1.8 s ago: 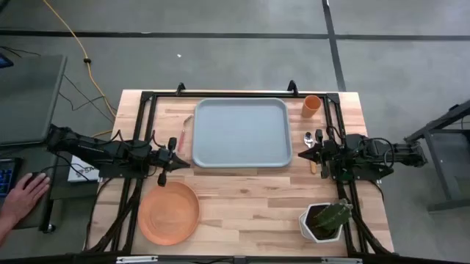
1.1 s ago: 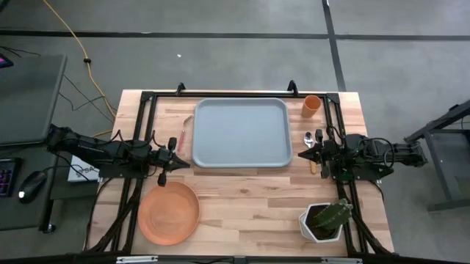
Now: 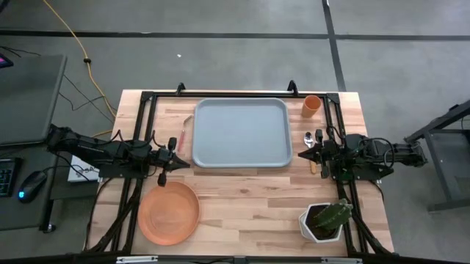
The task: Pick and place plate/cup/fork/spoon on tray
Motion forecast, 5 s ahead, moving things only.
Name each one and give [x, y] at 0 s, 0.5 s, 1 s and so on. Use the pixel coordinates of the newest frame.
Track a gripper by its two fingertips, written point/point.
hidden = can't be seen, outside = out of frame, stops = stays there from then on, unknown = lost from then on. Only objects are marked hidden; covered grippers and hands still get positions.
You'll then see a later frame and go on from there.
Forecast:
orange plate: [169, 213] [169, 213] [169, 213] [169, 213] [169, 213] [169, 213] [169, 213] [169, 213] [174, 216] [236, 168] [246, 134]
robot's left gripper: [189, 167]/[189, 167] [189, 167]/[189, 167] [189, 167]/[189, 167] [189, 167]/[189, 167] [189, 166]/[189, 166] [192, 155]/[191, 158] [201, 177]/[195, 188] [198, 189]/[191, 198] [189, 193]/[189, 194] [232, 146]/[232, 146] [228, 109]/[228, 109]

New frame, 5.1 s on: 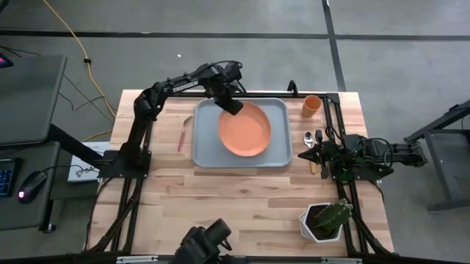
orange plate: [245, 129] [242, 132] [239, 135] stops
orange cup: [311, 106] [311, 106] [311, 106] [311, 106] [311, 106] [311, 106] [311, 106] [311, 106] [311, 106] [302, 99] [282, 100]
robot's left gripper: [227, 112]/[227, 112] [223, 118]/[223, 118] [223, 114]/[225, 117] [248, 90]/[252, 94] [274, 87]/[277, 93] [269, 92]/[270, 97] [230, 76]/[231, 83] [196, 63]/[197, 71] [194, 62]/[196, 69] [193, 59]/[196, 66] [193, 57]/[196, 64]
robot's right gripper: [298, 156]/[298, 156] [298, 156]/[298, 156] [298, 156]/[298, 156] [298, 156]/[298, 156] [299, 149]/[299, 149] [323, 100]/[323, 100] [312, 103]/[316, 104] [317, 108]/[327, 114] [318, 107]/[325, 112] [315, 98]/[315, 99] [282, 98]/[282, 98]

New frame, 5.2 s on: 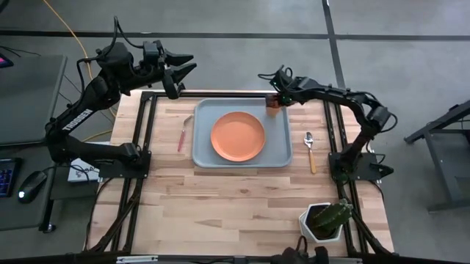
orange plate: [238, 136] [238, 136] [238, 136] [238, 136] [238, 136] [238, 136] [238, 136] [249, 140] [264, 144] stops
orange cup: [274, 105] [274, 108] [274, 108] [274, 108] [274, 108] [274, 108] [274, 108] [284, 111] [298, 115] stops
pink-handled fork: [184, 133] [184, 133] [184, 133] [184, 133] [184, 133] [184, 133] [183, 133] [183, 120] [191, 100] [222, 102] [235, 104]
orange-handled spoon: [311, 153] [311, 153] [311, 153] [311, 153] [311, 153] [311, 153] [311, 153] [316, 153] [322, 153] stops
blue-grey tray: [242, 133] [242, 133] [242, 133] [242, 133] [242, 133] [242, 133] [242, 133] [253, 136] [267, 141] stops
robot's left gripper: [193, 57]/[196, 64] [193, 57]/[196, 64] [193, 57]/[196, 64] [195, 66]/[198, 72] [177, 107]/[183, 111] [175, 141]/[181, 143] [177, 141]/[183, 142] [182, 138]/[182, 139] [183, 107]/[183, 107] [222, 113]/[222, 113] [230, 121]/[230, 122]
robot's right gripper: [281, 102]/[281, 102] [280, 105]/[280, 105] [277, 104]/[285, 104] [292, 102]/[301, 100] [293, 115]/[302, 115] [293, 115]/[302, 115] [293, 115]/[302, 115] [289, 114]/[297, 113] [279, 110]/[284, 107] [258, 109]/[260, 105] [239, 96]/[240, 94]

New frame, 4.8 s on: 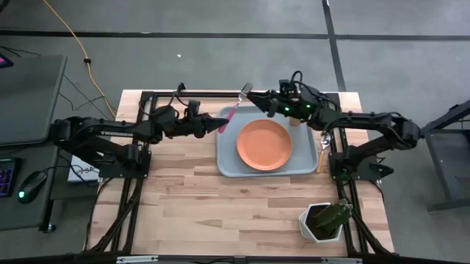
pink-handled fork: [235, 108] [234, 99] [234, 99] [233, 115] [232, 131] [231, 147] [227, 149] stops
robot's left gripper: [228, 120]/[228, 120] [229, 114]/[229, 114] [228, 112]/[228, 112] [229, 114]/[229, 114] [221, 101]/[220, 103] [198, 73]/[193, 79] stops
robot's right gripper: [247, 97]/[248, 94] [237, 95]/[239, 93] [242, 86]/[243, 85] [242, 85]/[242, 85] [260, 89]/[260, 89] [231, 132]/[231, 132] [223, 135]/[223, 135] [223, 135]/[223, 135] [224, 134]/[224, 134] stops

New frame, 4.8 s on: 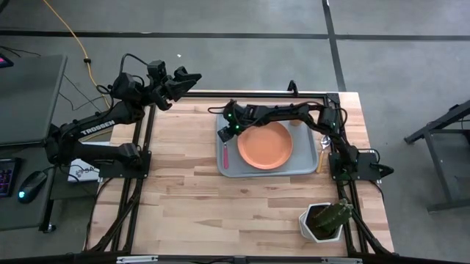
orange plate: [264, 144] [264, 144] [264, 144] [264, 144] [262, 144] [259, 143] [251, 142] stops
orange cup: [298, 115] hidden hidden [298, 115] [296, 115] [293, 114] [286, 113] stops
pink-handled fork: [225, 149] [225, 149] [225, 149] [225, 149] [223, 149] [220, 148] [212, 146] stops
orange-handled spoon: [322, 153] [322, 153] [322, 153] [322, 153] [322, 153] [322, 153] [322, 153] [322, 153] [322, 153] [323, 148] [323, 140]
blue-grey tray: [267, 141] [267, 141] [267, 141] [267, 141] [264, 141] [261, 140] [253, 138] stops
robot's right gripper: [223, 136]/[227, 134] [220, 128]/[224, 126] [267, 131]/[272, 126] [314, 144]/[320, 142] [320, 146]/[321, 146] [311, 147]/[311, 147] [320, 138]/[320, 138] [320, 137]/[329, 138] [320, 139]/[327, 140] [325, 141]/[325, 141] [323, 126]/[323, 126]

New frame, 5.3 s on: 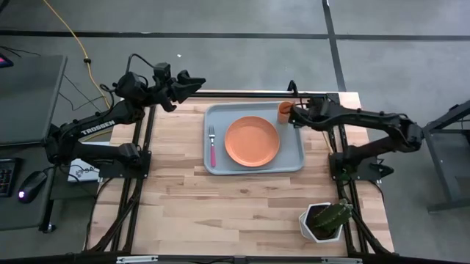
orange-handled spoon: [324, 136] [298, 125] [286, 123] [283, 126] [280, 129] [269, 133] [247, 137] [231, 135] [224, 129] [216, 122] hidden
robot's left gripper: [205, 80]/[201, 85] [207, 82]/[204, 88] [209, 87]/[208, 93] [211, 97]/[208, 104] [218, 120]/[215, 127] [220, 122]/[218, 128] [230, 127]/[229, 135] [230, 128]/[229, 136] [227, 131]/[227, 131] [214, 119]/[214, 119] [206, 118]/[206, 118]
robot's right gripper: [315, 118]/[315, 118] [297, 120]/[297, 120] [277, 114]/[277, 114] [277, 114]/[277, 114] [276, 119]/[276, 119] [269, 126]/[269, 126] [245, 129]/[245, 129] [230, 131]/[230, 131] [232, 128]/[232, 128] [249, 117]/[248, 112] [261, 107]/[265, 102]

